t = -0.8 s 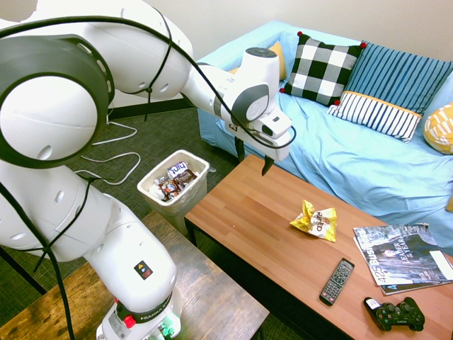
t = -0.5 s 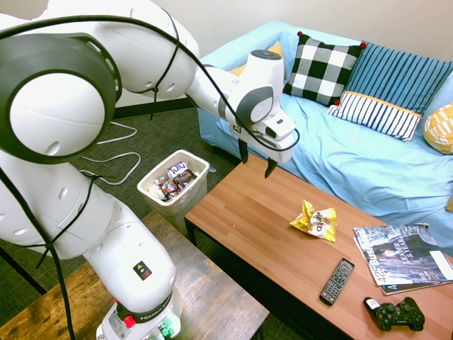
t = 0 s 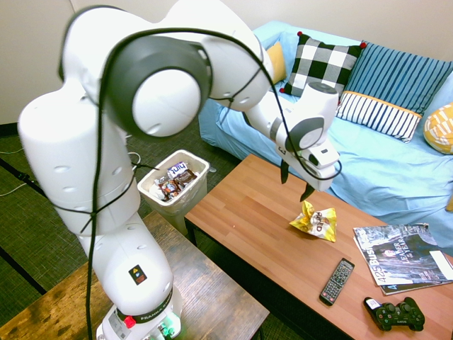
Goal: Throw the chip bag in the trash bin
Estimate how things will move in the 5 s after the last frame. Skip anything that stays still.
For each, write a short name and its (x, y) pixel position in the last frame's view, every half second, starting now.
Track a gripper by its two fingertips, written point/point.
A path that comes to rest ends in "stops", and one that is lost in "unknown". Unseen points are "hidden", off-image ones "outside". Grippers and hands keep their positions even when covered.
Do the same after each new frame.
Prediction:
yellow chip bag: (316, 222) (316, 222) (315, 223) (316, 227) (319, 233) (324, 227) (304, 193) (247, 153) (198, 138) (182, 145) (181, 159)
gripper: (302, 198)/(285, 181) (322, 215)/(308, 199) (320, 225)/(308, 210) (320, 231)/(308, 215) (321, 231)/(313, 220) (323, 226)/(321, 223) (308, 189)/(307, 188) (245, 147)/(245, 147) (188, 131)/(188, 131) (168, 141)/(168, 141) (164, 150)/(164, 150)

